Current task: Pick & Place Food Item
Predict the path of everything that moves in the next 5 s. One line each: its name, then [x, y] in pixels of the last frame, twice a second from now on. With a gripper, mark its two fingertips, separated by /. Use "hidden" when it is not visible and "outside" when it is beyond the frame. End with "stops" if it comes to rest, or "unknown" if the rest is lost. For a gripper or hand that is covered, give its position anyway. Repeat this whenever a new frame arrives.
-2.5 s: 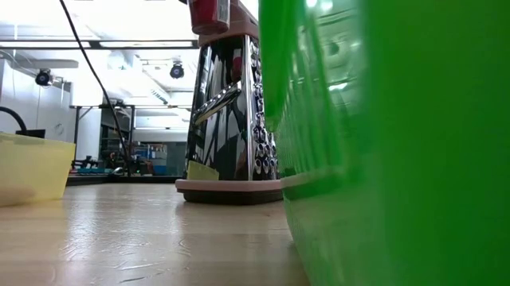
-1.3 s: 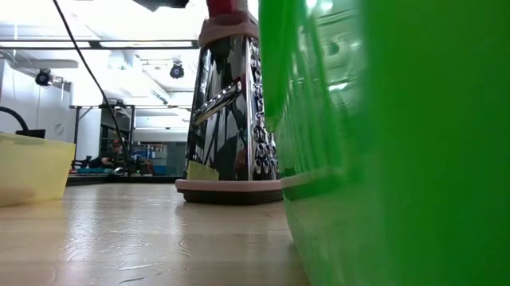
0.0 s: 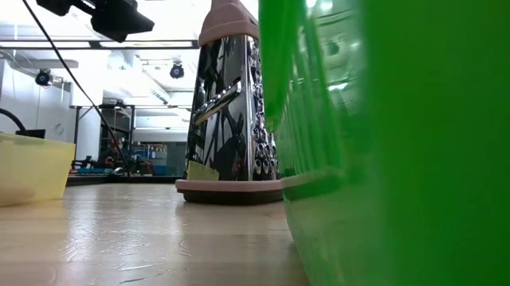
robot's right gripper: outside outside outside [471, 14]/[467, 26] [481, 60]/[476, 70] [483, 85]/[479, 94] [488, 104]/[484, 111] [488, 109]/[484, 116] [490, 110]/[486, 117] [495, 89]/[482, 109] [460, 51]/[451, 73]

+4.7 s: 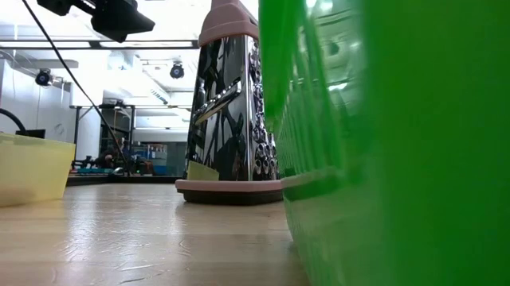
robot's left gripper: [153, 25]/outside [153, 25]/outside [152, 24]/outside [153, 24]/outside [166, 16]/outside [170, 7]/outside [168, 21]/[141, 8] [168, 25]/[142, 11] [168, 23]/[143, 7] [168, 23]/[142, 6] [168, 13]/outside
robot's right gripper: [477, 67]/[466, 89] [449, 24]/[442, 48] outside/[422, 12] [403, 25]/[405, 28] [390, 19]/[391, 20] [388, 25]/[388, 28] [382, 43]/[379, 49] [394, 53]/[383, 71] [393, 120]/[384, 129] [413, 146]/[403, 154] [411, 150]/[401, 160]

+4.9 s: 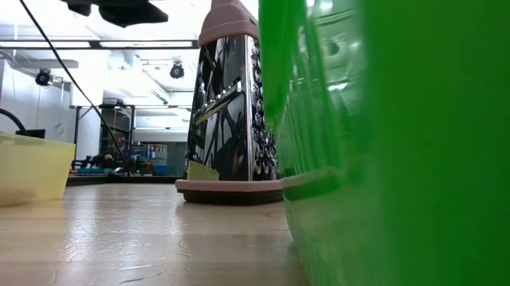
robot's left gripper: [169, 17]/[147, 1] [165, 11]/outside [165, 14]/outside [164, 19]/[142, 1] [164, 18]/outside [163, 20]/[141, 1] [163, 23]/[141, 5] stops
robot's right gripper: [410, 149]/[401, 159] [413, 179]/[404, 185] [411, 195]/[401, 199] [407, 197]/[407, 197] [381, 178]/[380, 178] [362, 149]/[362, 149] [359, 110]/[359, 110] [352, 52]/[352, 52] outside [374, 19]/[374, 19] [383, 79]/[383, 79]

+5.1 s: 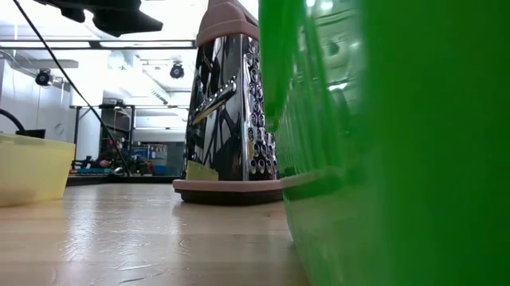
steel box grater with pink trim: [233, 107] [233, 107] [233, 107] [245, 107] [264, 107] [282, 107] [303, 107] hidden hidden hidden hidden
robot's left gripper: [162, 25]/[140, 6] [162, 26]/[139, 6] [163, 41]/[144, 21] [186, 76]/[183, 70] [191, 120]/[191, 120] [217, 142]/[217, 142] [268, 149]/[268, 149] [273, 138]/[273, 138] [247, 128]/[241, 138] [243, 128]/[229, 143] [255, 144]/[241, 153]
robot's right gripper: [381, 72]/[380, 73] [357, 35]/[340, 55] [353, 74]/[344, 79] [345, 57]/[343, 58] [343, 47]/[342, 48] [344, 47]/[343, 48] [345, 46]/[344, 47] [356, 42]/[354, 43] [380, 33]/[377, 35] [398, 33]/[394, 34] [401, 33]/[398, 34]

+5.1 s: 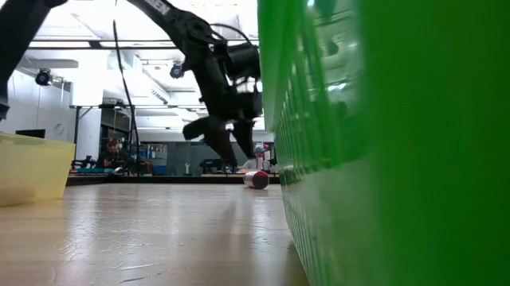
small red squeeze bottle: [256, 180] [256, 180] [254, 180] [251, 180] [249, 168] [248, 112] [241, 49] [235, 34] [231, 30] [224, 15] [224, 17]
robot's left gripper: [250, 155]/[235, 163] [261, 162]/[245, 171] [259, 174]/[243, 183] [253, 175]/[241, 182] [246, 173]/[243, 175] [250, 120]/[249, 122] [240, 45]/[239, 47] [234, 42]/[232, 44] [231, 33]/[228, 36] [223, 14]/[218, 15] [225, 11]/[221, 12]
robot's right gripper: [402, 32]/[399, 34] [409, 29]/[405, 31] [409, 25]/[405, 27] [407, 24]/[403, 26] [406, 24]/[402, 25] [393, 19]/[391, 20] outside outside outside outside outside

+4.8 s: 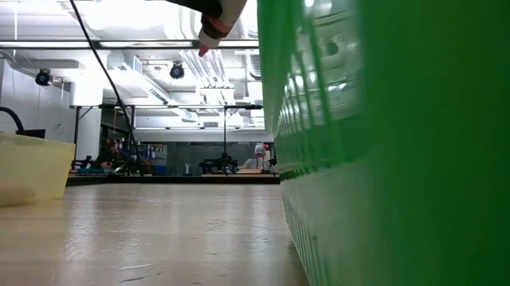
small red squeeze bottle: [224, 13] [224, 23] [227, 20] [228, 20] [229, 19] [227, 18] [228, 16] [222, 14] [242, 17] hidden hidden
robot's left gripper: [225, 10]/[221, 12] [223, 24]/[219, 26] [227, 20]/[223, 22] [229, 17]/[225, 19] [229, 17]/[225, 19] [228, 17]/[224, 19] [228, 11]/[223, 12] [230, 2]/[213, 4] outside outside outside
robot's right gripper: outside outside outside [231, 6]/[243, 7] [232, 6]/[240, 6] [229, 4]/[237, 5] [228, 3]/[236, 4] [226, 3]/[234, 4] [242, 14]/[251, 12] outside outside

